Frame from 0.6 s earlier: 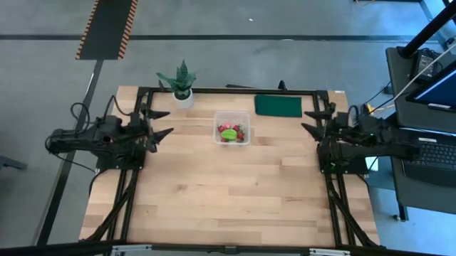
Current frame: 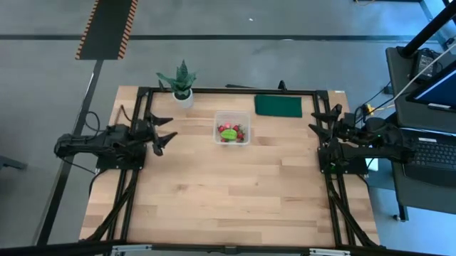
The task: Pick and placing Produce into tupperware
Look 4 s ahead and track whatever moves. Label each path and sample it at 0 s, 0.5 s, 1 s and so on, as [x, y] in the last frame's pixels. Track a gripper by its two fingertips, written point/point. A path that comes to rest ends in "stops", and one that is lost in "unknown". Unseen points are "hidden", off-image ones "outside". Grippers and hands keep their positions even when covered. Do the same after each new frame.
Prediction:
robot's right gripper: [309, 125]/[311, 114] [308, 125]/[310, 115] [292, 131]/[294, 122] stops

